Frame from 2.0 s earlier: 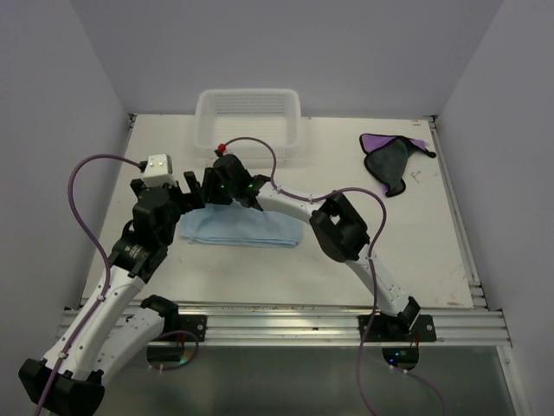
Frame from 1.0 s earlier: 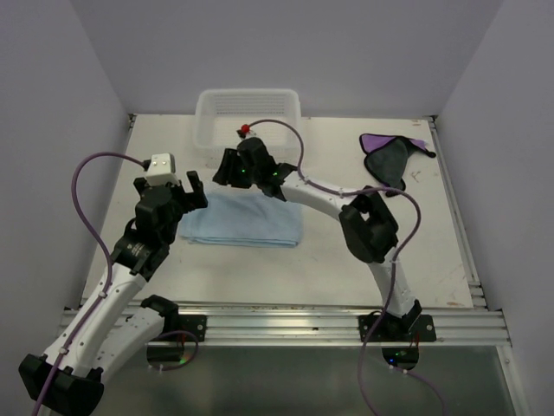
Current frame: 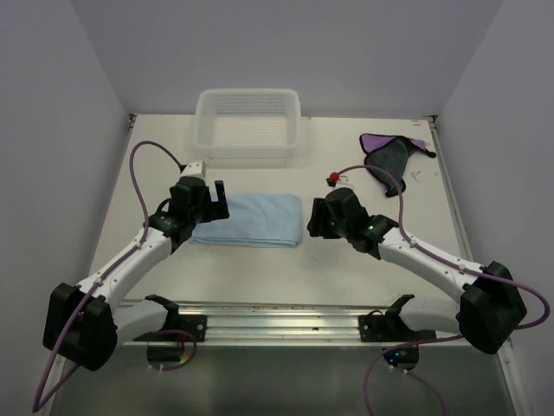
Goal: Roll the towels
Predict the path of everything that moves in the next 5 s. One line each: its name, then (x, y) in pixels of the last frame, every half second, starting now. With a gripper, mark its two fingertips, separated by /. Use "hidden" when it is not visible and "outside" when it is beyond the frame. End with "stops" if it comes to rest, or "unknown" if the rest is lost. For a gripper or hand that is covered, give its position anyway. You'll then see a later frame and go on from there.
light blue towel: (242, 220) (242, 220) (242, 220) (242, 220) (241, 220) (239, 219) (238, 219) (238, 219) (246, 222) (268, 230) (287, 237)
robot's left gripper: (197, 209)/(226, 206) (191, 202)/(215, 199) (193, 206)/(210, 204) (198, 207)/(198, 207) (193, 197)/(193, 197) (186, 204)/(186, 204) (164, 206)/(193, 204) (162, 192)/(193, 187) (167, 187)/(198, 182) (208, 187)/(232, 186) (268, 226)/(275, 227)
robot's right gripper: (308, 226)/(323, 226) (306, 231)/(321, 231) (310, 233)/(324, 233) (308, 232)/(322, 233) (305, 234)/(318, 235) (299, 235)/(312, 237) (290, 230)/(303, 231) (283, 234)/(296, 236) (298, 238)/(298, 238) (329, 250)/(329, 250) (332, 262)/(342, 262)

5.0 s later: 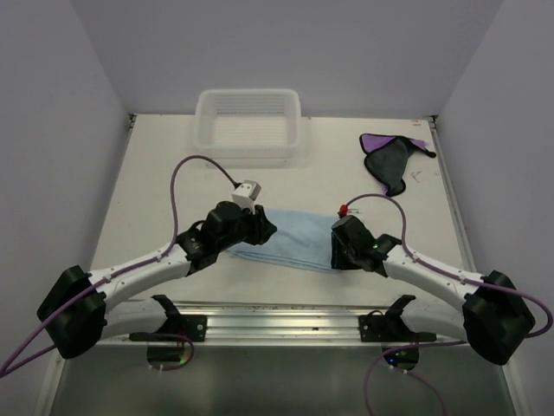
robot's left gripper: (268, 226)/(275, 228) (300, 231)/(300, 231) (324, 238)/(324, 238) (327, 243)/(327, 243) (325, 252)/(325, 252) (325, 252)/(325, 252) (324, 251)/(324, 251) (324, 251)/(324, 251) (324, 251)/(324, 251) (324, 252)/(324, 252) (320, 255)/(320, 255)
robot's right gripper: (332, 262)/(342, 262) (341, 246)/(356, 248) (348, 236)/(353, 237) (338, 220)/(338, 220) (338, 223)/(339, 223) (340, 205)/(348, 208) (338, 246)/(350, 251) (335, 256)/(346, 260) (335, 257)/(343, 260) (340, 260)/(340, 260) (341, 261)/(341, 261)

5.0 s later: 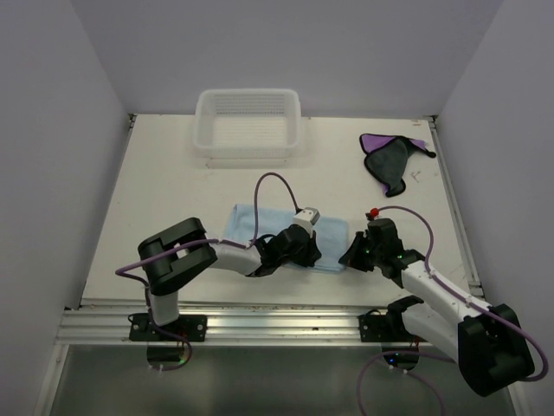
light blue towel: (287, 238) (287, 238) (285, 238) (283, 238) (279, 238) (277, 237) (275, 237) (274, 237) stops
robot's left gripper: (320, 255)/(320, 255) (321, 256)/(321, 256) (321, 256)/(321, 256) (321, 256)/(321, 256) (319, 255)/(319, 255) (308, 245)/(308, 245) (298, 254)/(298, 254) (299, 254)/(299, 254) (299, 254)/(299, 254) (299, 254)/(299, 254) (290, 256)/(292, 256)
robot's right gripper: (340, 261)/(340, 261) (340, 257)/(340, 257) (333, 257)/(333, 257) (327, 255)/(327, 255) (323, 252)/(323, 252) (324, 251)/(324, 251) (324, 252)/(324, 252) (313, 254)/(313, 254) (309, 253)/(309, 253) stops

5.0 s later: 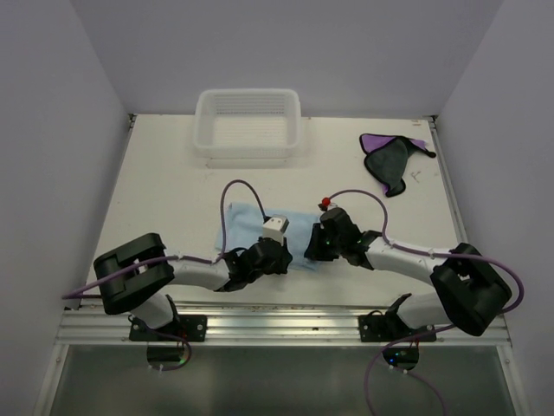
robot's left gripper: (290, 256)/(292, 256) (300, 258)/(302, 259) (305, 261)/(305, 261) (305, 263)/(305, 263) (308, 258)/(308, 258) stops
robot's right gripper: (305, 254)/(309, 255) (303, 253)/(309, 253) (300, 252)/(307, 253) (298, 250)/(306, 253) (297, 250)/(306, 253) (297, 250)/(306, 253) (297, 249)/(307, 252) (306, 233)/(317, 237) (313, 218)/(324, 222) (314, 215)/(319, 217) (313, 216)/(315, 217)

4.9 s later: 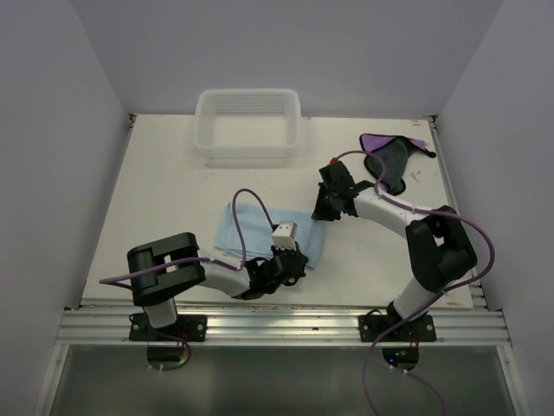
robot's left gripper: (306, 258)/(306, 258) (306, 258)/(306, 258) (305, 258)/(305, 258) (301, 259)/(301, 259) (297, 251)/(297, 251) (301, 235)/(301, 235) (308, 234)/(308, 234) (305, 239)/(305, 239) stops
robot's right gripper: (314, 216)/(316, 217) (312, 217)/(313, 217) (311, 218)/(313, 218) (310, 217)/(312, 218) (309, 216)/(311, 216) (308, 216)/(310, 216) (308, 215)/(311, 216) (304, 215)/(311, 216) (300, 209)/(309, 210) (303, 192)/(314, 194) (319, 232)/(335, 235)

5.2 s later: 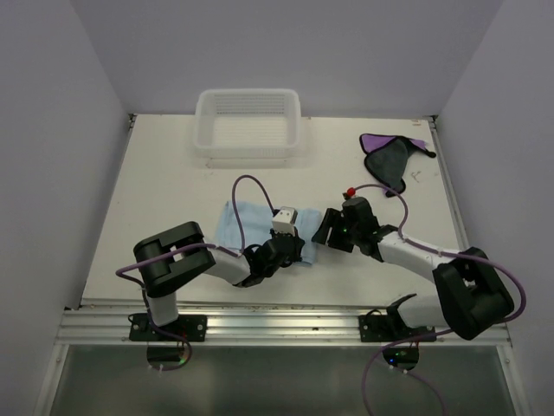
light blue towel: (267, 231) (266, 232) (265, 233) (265, 233) (270, 234) (284, 235) (293, 236) (296, 235) (292, 235) stops
robot's left gripper: (303, 241)/(303, 241) (303, 241)/(303, 241) (302, 241)/(302, 241) (302, 241)/(302, 241) (302, 241)/(302, 241) (302, 241)/(302, 241) (305, 238)/(305, 238) (311, 239)/(314, 241) (315, 255)/(335, 271) (315, 253)/(338, 274) (319, 247)/(341, 267)
robot's right gripper: (313, 238)/(328, 243) (304, 232)/(317, 238) (301, 229)/(313, 235) (305, 231)/(311, 234) (310, 232)/(313, 233) (327, 230)/(331, 231) (337, 234)/(342, 234) (337, 230)/(341, 230) (332, 231)/(337, 231) (329, 232)/(334, 232) (328, 232)/(332, 233)

